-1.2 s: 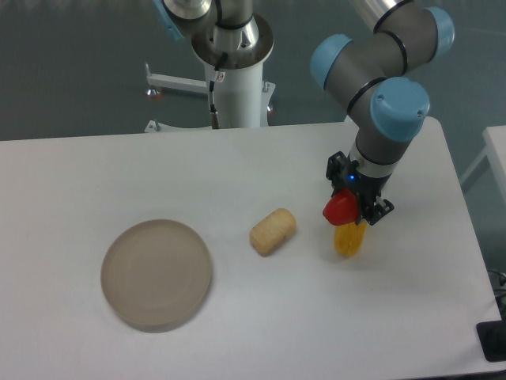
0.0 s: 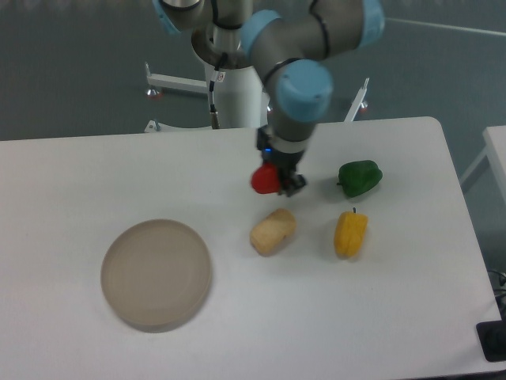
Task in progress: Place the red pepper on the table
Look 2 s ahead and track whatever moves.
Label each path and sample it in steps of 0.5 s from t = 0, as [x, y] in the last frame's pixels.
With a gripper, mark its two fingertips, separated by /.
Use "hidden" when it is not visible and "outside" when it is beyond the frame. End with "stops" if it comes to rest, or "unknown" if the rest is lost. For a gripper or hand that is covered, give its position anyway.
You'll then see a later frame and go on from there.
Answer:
red pepper: [268, 179] [216, 185] [208, 197] stops
gripper: [279, 180]/[277, 176] [212, 185]/[209, 180] [221, 209]/[205, 177] [247, 222]/[227, 189] [328, 230]/[297, 200]

